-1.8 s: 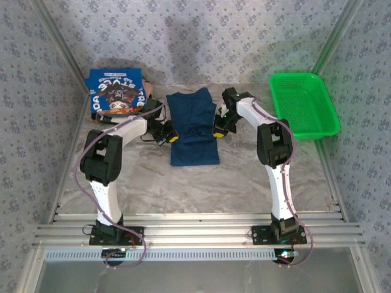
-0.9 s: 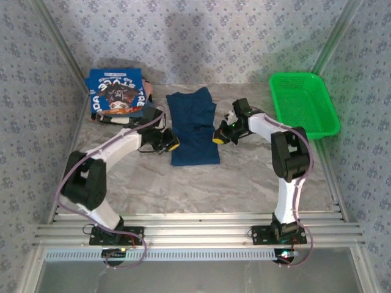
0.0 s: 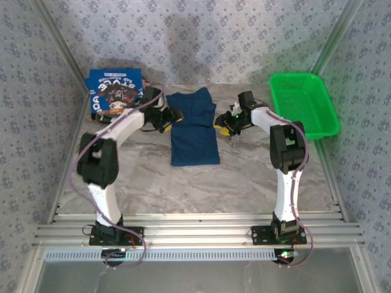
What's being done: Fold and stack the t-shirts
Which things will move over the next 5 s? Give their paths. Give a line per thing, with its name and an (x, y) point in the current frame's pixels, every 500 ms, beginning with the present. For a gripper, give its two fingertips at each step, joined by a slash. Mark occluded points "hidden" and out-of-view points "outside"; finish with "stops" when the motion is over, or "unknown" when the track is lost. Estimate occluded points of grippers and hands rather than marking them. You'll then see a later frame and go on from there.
navy blue t-shirt: (193, 127) (193, 127) (193, 127) (193, 128) (193, 136) (194, 161) (193, 156) (194, 151) (194, 145) (192, 140) (192, 139)
robot's left gripper: (171, 127)/(180, 119) (164, 175)/(174, 166) (170, 169)/(179, 160) (176, 163)/(181, 157) (175, 168)/(175, 168) (172, 195)/(172, 195) (166, 175)/(166, 175) (168, 152)/(168, 152) (169, 137)/(169, 137) (165, 132)/(165, 132) (164, 129)/(167, 123)
robot's right gripper: (215, 126)/(220, 131) (217, 163)/(226, 169) (212, 161)/(221, 167) (210, 156)/(217, 160) (216, 166)/(217, 166) (220, 191)/(220, 192) (214, 173)/(214, 174) (210, 147)/(210, 147) (210, 130)/(210, 130) (206, 120)/(206, 121) (202, 113)/(207, 119)

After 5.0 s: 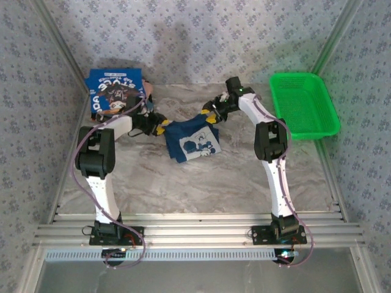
navy blue t-shirt: (192, 139) (192, 139) (192, 137) (193, 132) (194, 131) (195, 131) (197, 129) (196, 124) (187, 114) (178, 104) (166, 95)
robot's left gripper: (164, 129)/(167, 122) (160, 112)/(166, 104) (183, 135)/(185, 133) (175, 123)/(178, 119) (161, 113)/(172, 102) (164, 148)/(177, 139) (174, 142)/(186, 135) (184, 135)/(184, 135) (180, 96)/(181, 96) (174, 89)/(175, 90) (160, 84)/(161, 85)
robot's right gripper: (202, 113)/(207, 119) (209, 109)/(211, 112) (198, 129)/(198, 130) (194, 109)/(197, 114) (197, 96)/(205, 107) (204, 119)/(215, 127) (213, 132)/(224, 139) (223, 131)/(233, 139) stops

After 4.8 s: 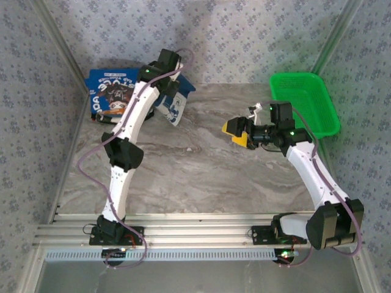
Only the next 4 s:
navy blue t-shirt: (172, 98) (155, 92) (138, 86) (122, 80) (120, 84) (119, 88) (117, 92) stops
robot's left gripper: (167, 87)/(168, 88) (147, 73)/(148, 74) (128, 66)/(129, 66) (113, 73)/(114, 73) (94, 92)/(104, 91) (66, 75)/(86, 66) (76, 122)/(97, 110) (96, 160)/(117, 151) (106, 144)/(127, 140)
robot's right gripper: (223, 130)/(232, 139) (220, 131)/(230, 141) (213, 126)/(224, 137) (208, 124)/(219, 135) (201, 124)/(213, 135) (200, 126)/(214, 136) (258, 132)/(279, 136) (260, 141)/(281, 143) (259, 140)/(280, 141)

